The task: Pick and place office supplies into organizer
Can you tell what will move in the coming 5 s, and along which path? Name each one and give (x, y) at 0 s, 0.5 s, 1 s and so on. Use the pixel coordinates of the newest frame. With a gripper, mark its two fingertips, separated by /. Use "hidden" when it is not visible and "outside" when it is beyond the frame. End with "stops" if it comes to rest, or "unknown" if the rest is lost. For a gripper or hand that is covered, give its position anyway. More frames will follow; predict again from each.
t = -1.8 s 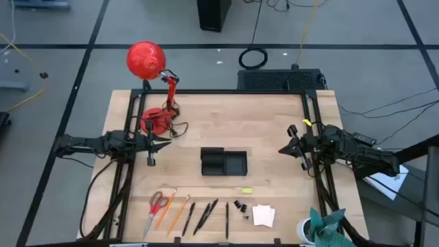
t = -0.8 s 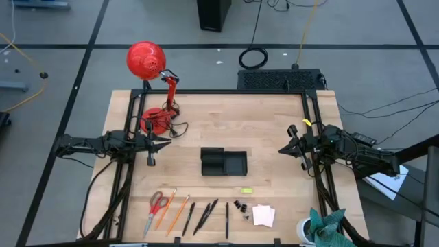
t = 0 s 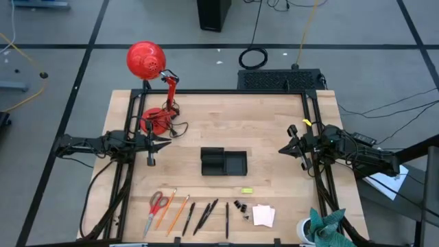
robot's left gripper: (172, 140)/(172, 142) (172, 140)/(172, 142) (172, 140)/(172, 142) (172, 140)/(172, 142) (172, 140)/(172, 142) (172, 140)/(172, 142) (169, 137)/(169, 139) (170, 137)/(170, 139) (170, 134)/(170, 136) stops
robot's right gripper: (278, 153)/(278, 153) (278, 153)/(278, 153) (278, 153)/(278, 153) (278, 153)/(278, 153) (278, 153)/(278, 153) (278, 153)/(278, 153) (278, 153)/(278, 153) (276, 144)/(276, 144) (278, 140)/(278, 139) (280, 154)/(278, 148) (256, 175)/(255, 165)

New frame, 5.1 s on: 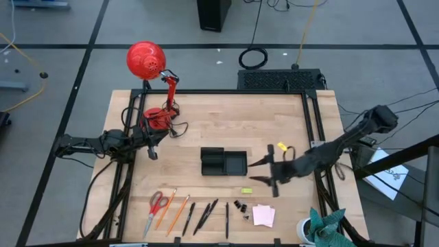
robot's right gripper: (249, 177)/(248, 167) (235, 192)/(235, 181) (241, 197)/(242, 188) (239, 208)/(238, 198) (241, 208)/(241, 199) (239, 206)/(240, 197) (239, 206)/(239, 196) (239, 205)/(240, 199) stops

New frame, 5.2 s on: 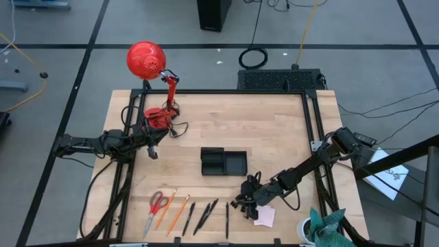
black binder clip: (234, 204) (233, 202) (217, 191) (217, 171) stops
robot's right gripper: (236, 203)/(236, 200) (234, 201)/(234, 201) (220, 190)/(220, 190) (218, 170)/(218, 170) (215, 171)/(215, 171) (215, 171)/(215, 169) (223, 187)/(222, 182) (240, 204)/(237, 199) (249, 214)/(246, 209) stops

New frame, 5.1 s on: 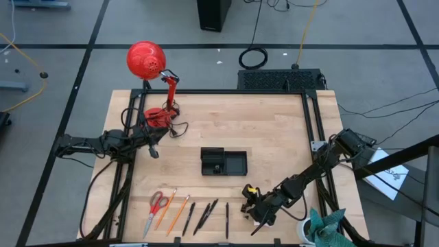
black binder clip: (244, 208) (240, 206) (228, 194) (212, 175) (218, 171) (219, 170) (216, 169) stops
robot's right gripper: (246, 212)/(243, 209) (244, 211)/(244, 211) (227, 195)/(227, 195) (210, 167)/(210, 167) (216, 165)/(216, 165) (216, 164)/(216, 164) (215, 163)/(215, 163) (213, 165)/(213, 162) (215, 173)/(215, 169) (234, 187)/(234, 182) (243, 188)/(243, 181)

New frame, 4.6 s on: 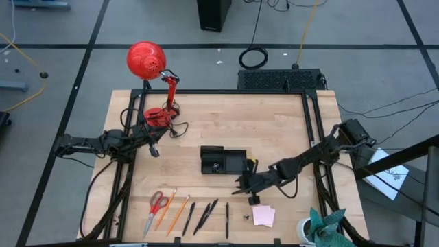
yellow-green eraser: (247, 191) (247, 191) (247, 191) (247, 191) (247, 190) (246, 189) (245, 190) (238, 193) (227, 188) (217, 174) (213, 167)
robot's right gripper: (236, 187)/(236, 182) (243, 190)/(243, 181) (247, 196)/(247, 185) (248, 196)/(247, 186) (250, 194)/(250, 185) (250, 193)/(250, 186) (248, 193)/(248, 190) (242, 193)/(242, 191) (228, 187)/(228, 184) (221, 174)/(221, 171) (217, 168)/(217, 165)

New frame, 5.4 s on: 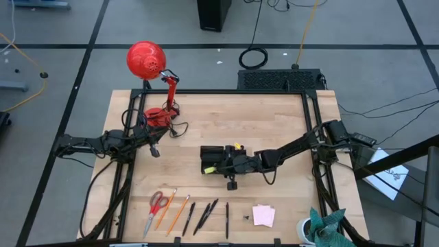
robot's right gripper: (214, 170)/(214, 168) (215, 169)/(215, 166) (215, 166)/(215, 164) (215, 167)/(216, 163) (215, 168)/(216, 162) (212, 175)/(212, 169) (225, 201)/(223, 193) (245, 225)/(242, 218) (248, 224)/(244, 213) (248, 221)/(246, 210) (251, 220)/(248, 210)

